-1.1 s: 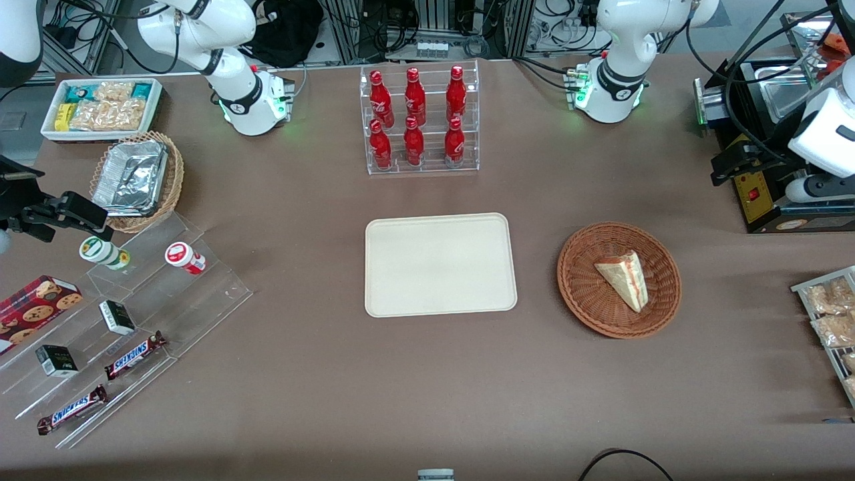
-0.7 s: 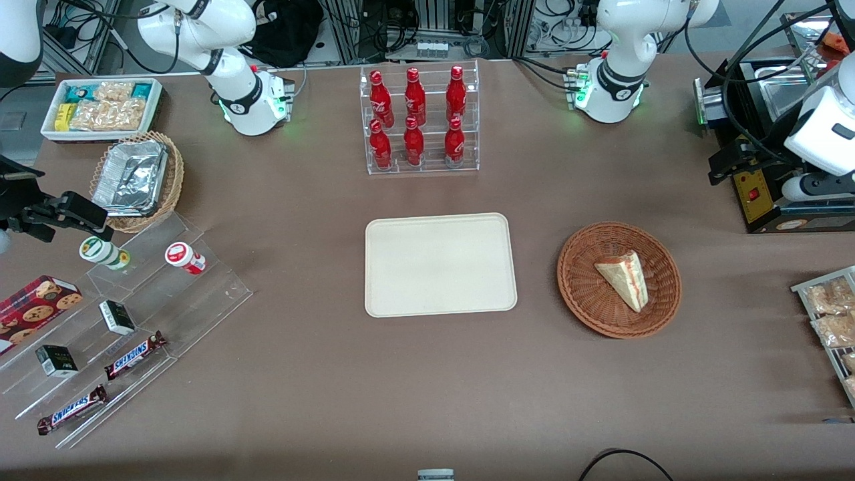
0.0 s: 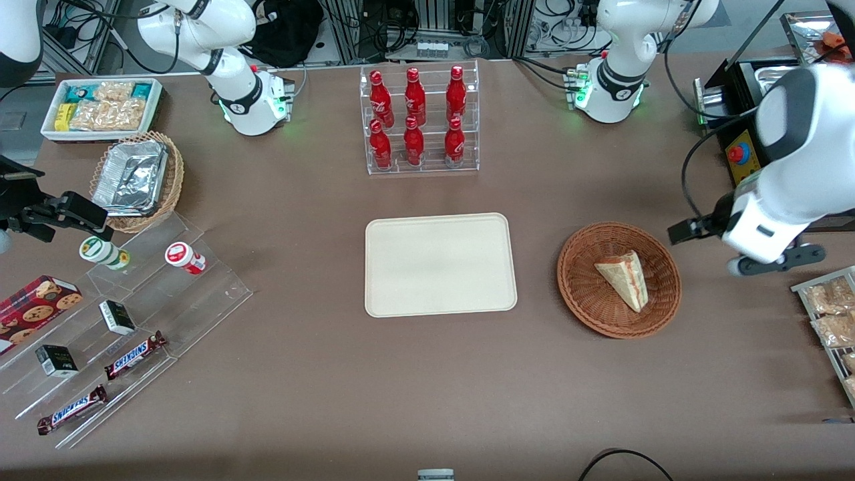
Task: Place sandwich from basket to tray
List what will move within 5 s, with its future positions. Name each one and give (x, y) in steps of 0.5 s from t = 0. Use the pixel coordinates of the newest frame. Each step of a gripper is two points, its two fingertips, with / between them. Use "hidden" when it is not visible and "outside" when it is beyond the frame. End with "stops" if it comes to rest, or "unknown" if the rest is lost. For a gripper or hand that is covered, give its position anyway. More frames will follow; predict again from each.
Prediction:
triangular sandwich: (625, 279) (625, 279) (625, 279) (625, 279) (624, 278) (585, 274) (513, 266) (484, 262) (456, 258) (436, 255) (436, 255)
gripper: (674, 239)/(720, 229) (638, 268)/(671, 248) (617, 273)/(645, 254) (615, 271)/(633, 258) (632, 268)/(640, 262) (580, 258)/(587, 255) (490, 238)/(497, 237) (452, 238)/(458, 237) (436, 238)/(442, 238) (427, 241)/(447, 240) (443, 241)/(482, 233)

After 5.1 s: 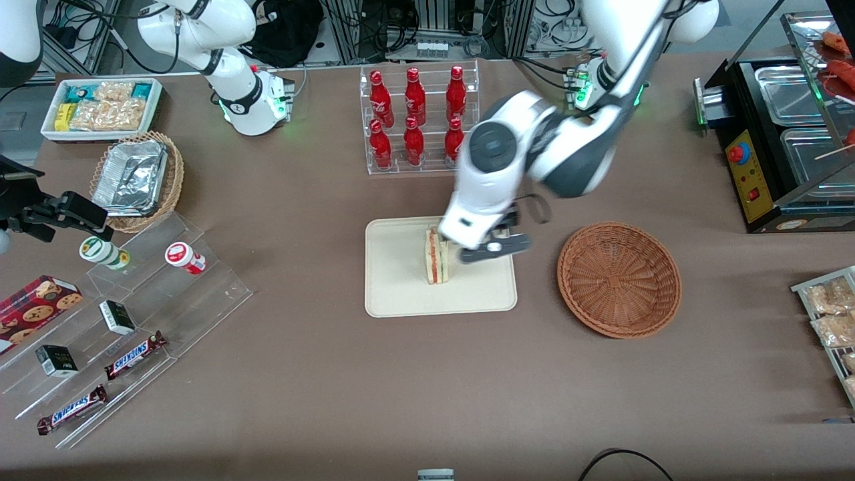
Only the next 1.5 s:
gripper: (456, 241)/(496, 231) (569, 230)/(616, 215) (667, 187)/(721, 181) (697, 169)/(753, 168)

